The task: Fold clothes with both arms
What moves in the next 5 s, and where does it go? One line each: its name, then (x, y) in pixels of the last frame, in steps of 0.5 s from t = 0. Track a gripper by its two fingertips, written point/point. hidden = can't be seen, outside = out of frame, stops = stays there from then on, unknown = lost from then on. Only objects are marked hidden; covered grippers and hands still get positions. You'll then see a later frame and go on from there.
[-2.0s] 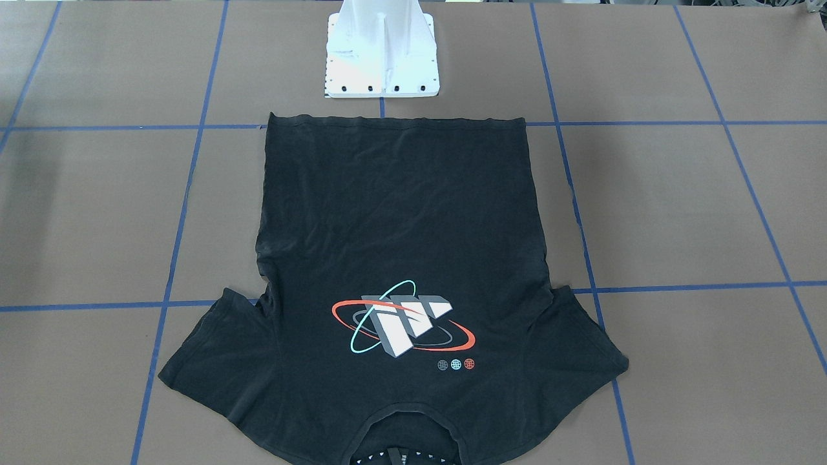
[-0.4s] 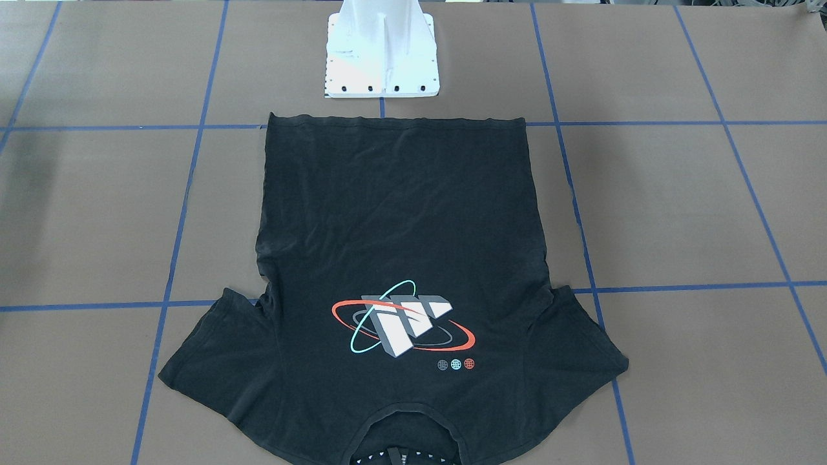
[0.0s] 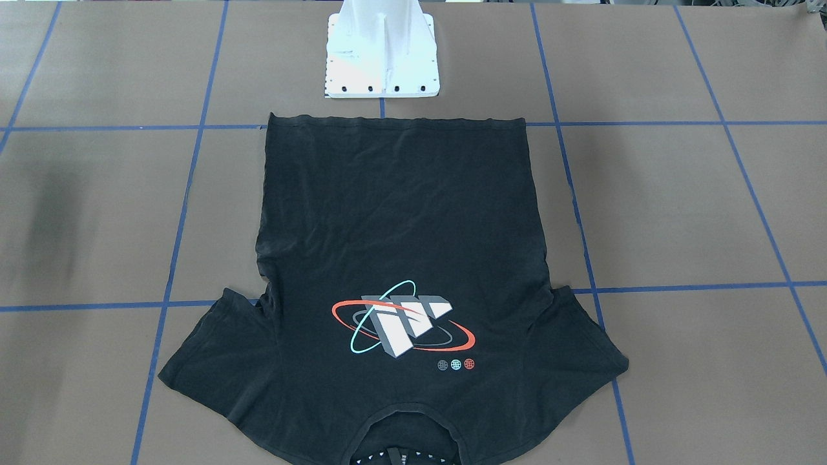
robot's left gripper: outside outside outside outside outside outside outside outside outside outside/(788, 220) (723, 276)/(674, 257)
robot's right gripper: outside (104, 373)/(52, 371) (164, 385)/(120, 379) (174, 381)/(146, 377) (165, 379)/(157, 379) (178, 374)/(178, 374) (254, 340)/(254, 340) (310, 356)/(310, 356) (329, 366)/(329, 366) (333, 371)/(331, 370) (365, 350)/(326, 343)

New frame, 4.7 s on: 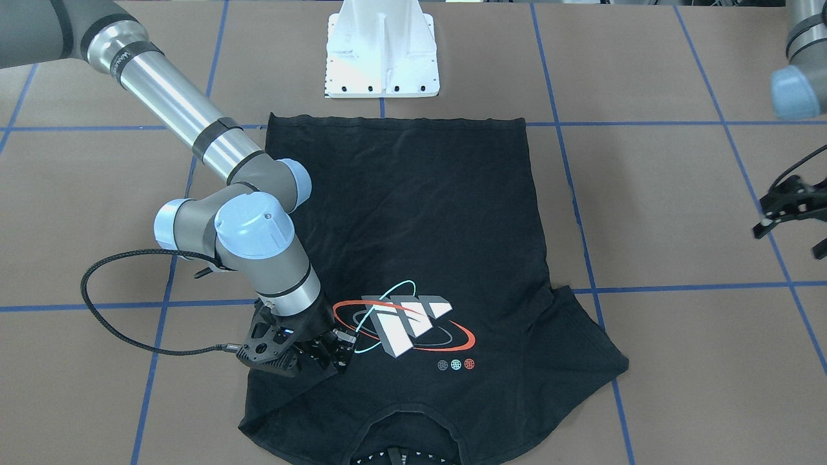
robot's left gripper: (810, 255)/(755, 236) (702, 281)/(655, 265) (673, 327)/(630, 318) (651, 351)/(621, 346) (644, 357)/(618, 354) (638, 362)/(616, 359) (634, 364)/(616, 361) (632, 363)/(616, 361) (625, 362)/(620, 362) (609, 339)/(609, 339) (537, 325)/(537, 325)
robot's right gripper: (342, 369)/(330, 366) (365, 337)/(322, 328) (339, 289)/(298, 286) (315, 269)/(275, 267) (312, 271)/(273, 269) stops

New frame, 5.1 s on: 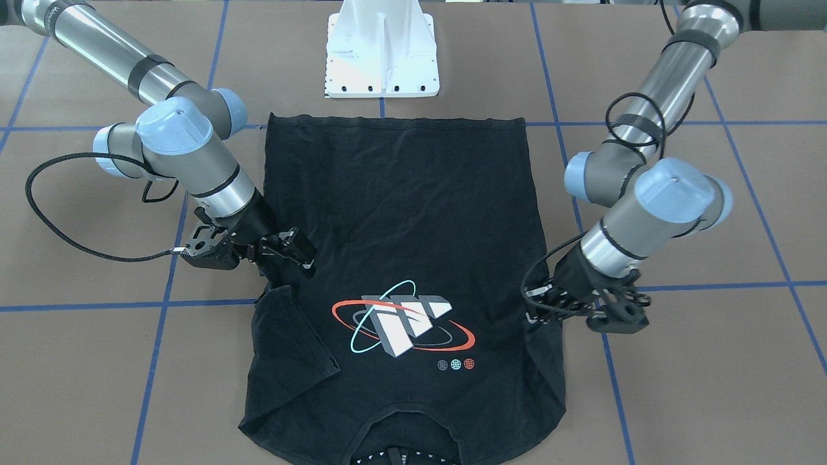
robot's left gripper: (527, 329)/(527, 329) (495, 366)/(495, 366) (482, 367)/(480, 367) (499, 335)/(462, 331) (526, 270)/(486, 260) (542, 247)/(505, 236) stops
robot's right gripper: (311, 276)/(272, 272) (311, 277)/(272, 273) (311, 277)/(272, 274) (315, 269)/(276, 262) (295, 193)/(255, 180) (276, 139)/(246, 124) (289, 118)/(263, 106) (287, 120)/(263, 108) (285, 122)/(264, 112) (281, 123)/(267, 116) (272, 122)/(272, 122)

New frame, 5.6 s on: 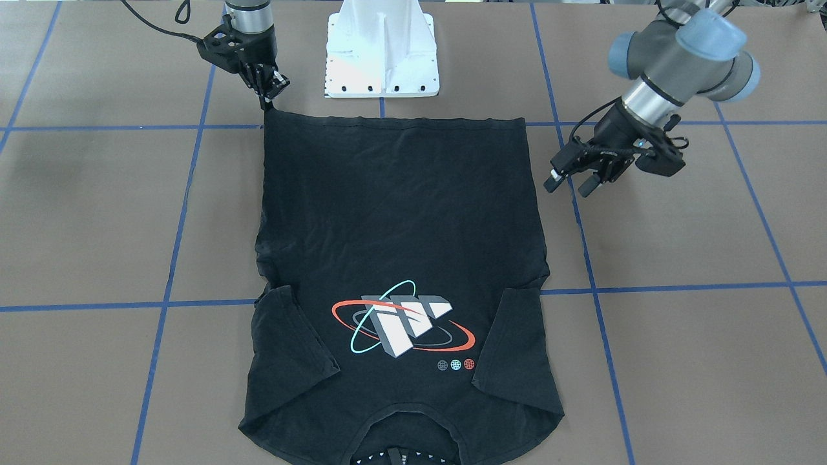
black printed t-shirt: (402, 294) (398, 292) (395, 290) (393, 288) (392, 287) (392, 287) (392, 287) (391, 277) (391, 264) (391, 258) (393, 280)
robot's left gripper: (578, 198)/(546, 193) (563, 153)/(535, 153) (545, 127)/(517, 134) (528, 121)/(501, 131) (519, 113)/(496, 121) (513, 111)/(499, 115) (507, 112)/(507, 112) (510, 94)/(510, 94) (494, 62)/(494, 62) (494, 65)/(494, 65) (524, 115)/(523, 115)
robot's right gripper: (267, 111)/(267, 111) (263, 109)/(263, 108) (259, 105)/(259, 104) (252, 102)/(252, 101) (254, 101)/(253, 101) (255, 101)/(255, 101) (255, 101)/(255, 101) (252, 97)/(252, 97) (253, 80)/(253, 80) (246, 88)/(246, 88) (231, 131)/(231, 131)

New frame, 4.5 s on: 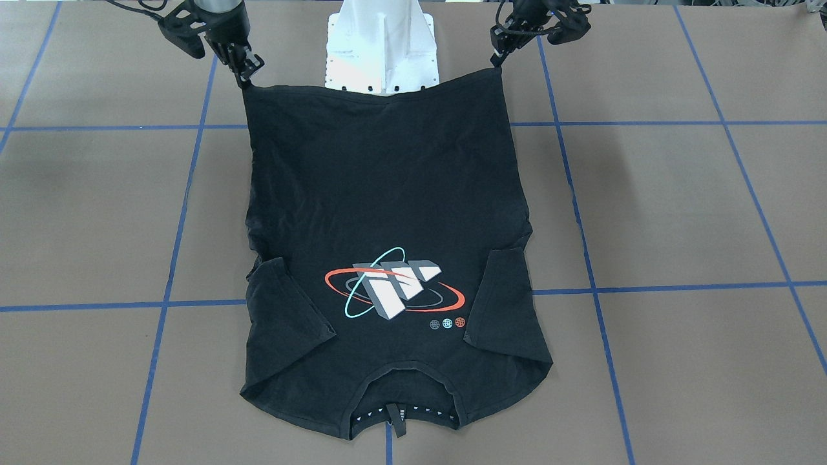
black printed t-shirt: (392, 258) (393, 280) (394, 302) (395, 315) (398, 318) (401, 322) (404, 325) stops
robot's left gripper: (494, 66)/(494, 66) (525, 116)/(525, 116) (566, 190)/(566, 190) (579, 265)/(579, 265) (582, 307)/(582, 307) (590, 339)/(589, 339) (594, 350)/(591, 352) (617, 363)/(607, 369) (623, 366)/(612, 373) stops
robot's right gripper: (246, 88)/(246, 88) (230, 132)/(230, 132) (170, 193)/(170, 193) (189, 282)/(189, 281) (209, 348)/(208, 348) (216, 366)/(216, 366) (224, 373)/(216, 367) (243, 350)/(219, 330) (255, 281)/(235, 257) (268, 255)/(251, 233) (271, 239)/(254, 220)

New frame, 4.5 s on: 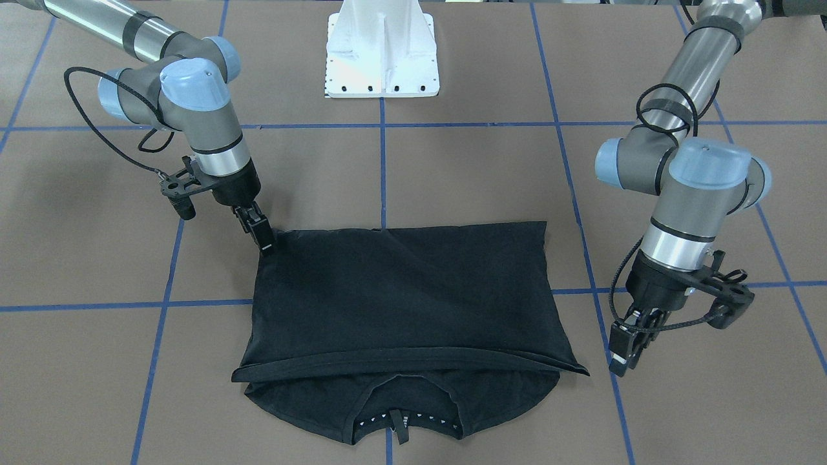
black printed t-shirt: (406, 327) (406, 327) (406, 327) (406, 327) (406, 327) (406, 327) (406, 327) (403, 324) (397, 319) (392, 314) (361, 263)
robot's left gripper: (626, 366)/(616, 373) (628, 367)/(618, 374) (630, 368)/(620, 375) (632, 369)/(621, 376) (631, 368)/(620, 376) (631, 369)/(620, 376) (630, 367)/(620, 375) (630, 367)/(620, 374) (629, 367)/(618, 374) (627, 366)/(616, 373) (608, 352)/(596, 357)
robot's right gripper: (268, 255)/(251, 233) (272, 239)/(254, 219) (277, 235)/(262, 218) (273, 226)/(272, 226) (268, 218)/(268, 218) (266, 226)/(264, 224) (276, 241)/(262, 222) (271, 243)/(263, 232) (267, 238)/(267, 237) (260, 224)/(260, 223) (262, 143)/(261, 142)

